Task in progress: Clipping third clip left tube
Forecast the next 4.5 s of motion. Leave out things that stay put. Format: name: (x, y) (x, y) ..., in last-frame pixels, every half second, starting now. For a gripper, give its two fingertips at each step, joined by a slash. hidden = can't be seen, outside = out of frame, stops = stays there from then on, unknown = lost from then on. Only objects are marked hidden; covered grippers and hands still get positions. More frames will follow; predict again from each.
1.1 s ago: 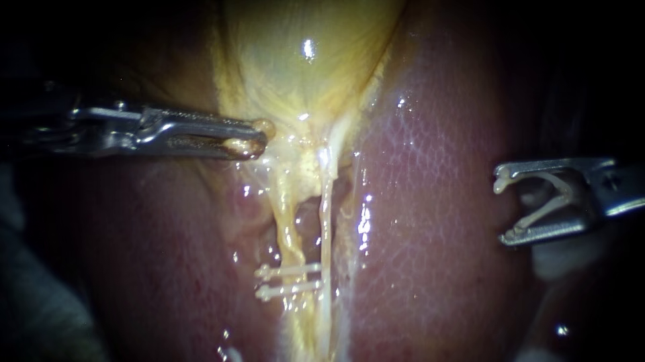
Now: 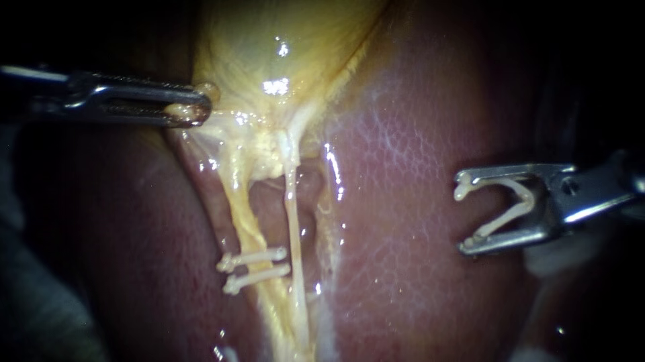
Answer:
white surgical clip: (496, 207) (406, 211) (341, 214) (316, 217) (290, 219) (261, 217) (244, 212) (237, 207) (234, 204) (232, 202)
right gripper: (457, 177)/(461, 249) (368, 186)/(370, 254) (307, 193)/(306, 255) (284, 199)/(281, 252) (262, 204)/(256, 249) (233, 201)/(226, 243) (213, 197)/(208, 236) (203, 194)/(199, 227) (198, 197)/(195, 215) (197, 199)/(195, 207)

